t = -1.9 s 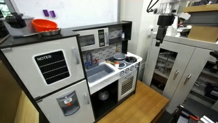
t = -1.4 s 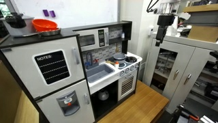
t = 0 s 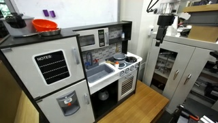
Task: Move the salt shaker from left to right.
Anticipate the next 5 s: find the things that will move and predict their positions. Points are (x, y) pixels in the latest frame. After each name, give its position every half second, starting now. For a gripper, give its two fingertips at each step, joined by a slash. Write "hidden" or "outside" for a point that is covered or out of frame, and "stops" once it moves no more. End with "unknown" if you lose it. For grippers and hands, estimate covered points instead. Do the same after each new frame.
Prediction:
gripper: (160, 43)/(157, 46) (158, 44)/(156, 47) (146, 54)/(142, 58) (137, 62)/(130, 66) (125, 60)/(118, 63) (123, 60)/(116, 63) (124, 60)/(116, 63) (124, 61)/(116, 64) (124, 61)/(117, 64) (122, 63)/(115, 66) (121, 64)/(114, 67)

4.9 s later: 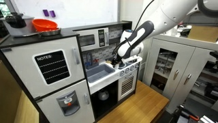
white salt shaker with red cap: (117, 65) (117, 65) (118, 65) (123, 61) (127, 57) (127, 54) (128, 51) (131, 50) (134, 52) (136, 53) (136, 55)
gripper: (121, 64)/(114, 67) (119, 65)/(114, 67) (118, 65)/(116, 67) (124, 62)/(121, 63) (127, 57)/(124, 58) (127, 55)/(124, 55) (129, 51)/(126, 52) (134, 50)/(131, 50) (136, 52)/(133, 52) (137, 54)/(134, 55) (137, 55)/(134, 56)

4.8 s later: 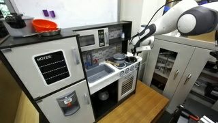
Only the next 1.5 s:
gripper: (137, 55)/(134, 55) (138, 56)/(134, 57) (139, 54)/(132, 55) (140, 51)/(132, 52)

